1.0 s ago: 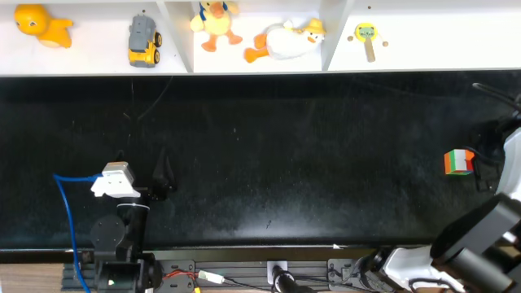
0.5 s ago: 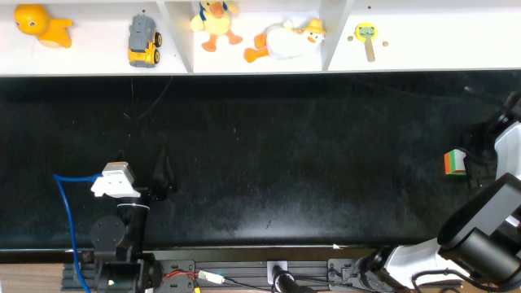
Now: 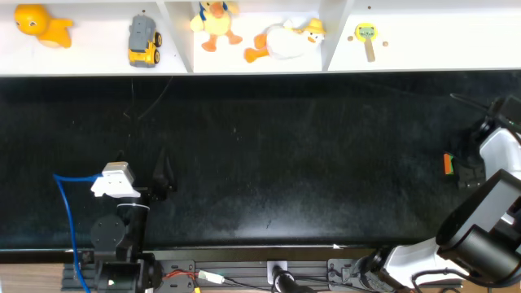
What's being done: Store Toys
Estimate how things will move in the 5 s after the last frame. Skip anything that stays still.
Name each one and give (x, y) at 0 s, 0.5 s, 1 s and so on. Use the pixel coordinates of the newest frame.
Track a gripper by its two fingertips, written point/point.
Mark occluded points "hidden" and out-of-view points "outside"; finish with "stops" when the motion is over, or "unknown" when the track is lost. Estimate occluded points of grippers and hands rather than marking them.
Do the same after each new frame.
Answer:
multicolored puzzle cube: (459, 162) (458, 164) (458, 158) (470, 116) (479, 57) (459, 43) (452, 36) (442, 24) (440, 30) stops
robot's right gripper: (454, 151)/(465, 183) (456, 156)/(463, 177) (452, 162)/(462, 180) (467, 107)/(485, 123) (467, 54)/(490, 59) (448, 41)/(470, 40) (441, 30)/(462, 29) (433, 22)/(453, 21) (430, 44)/(471, 50) (424, 89)/(468, 102) (357, 122)/(404, 112)

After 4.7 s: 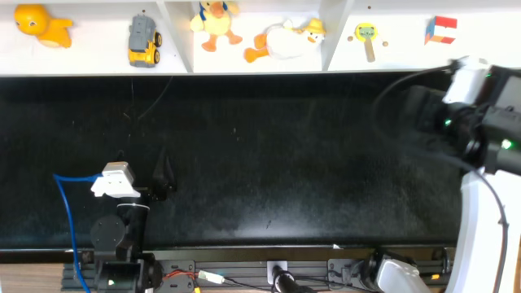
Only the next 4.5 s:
robot's right gripper: (397, 101)/(442, 106) (355, 126)/(402, 115) (353, 124)/(400, 114) (346, 124)/(395, 108) (350, 151)/(392, 151) (353, 146)/(395, 146) stops

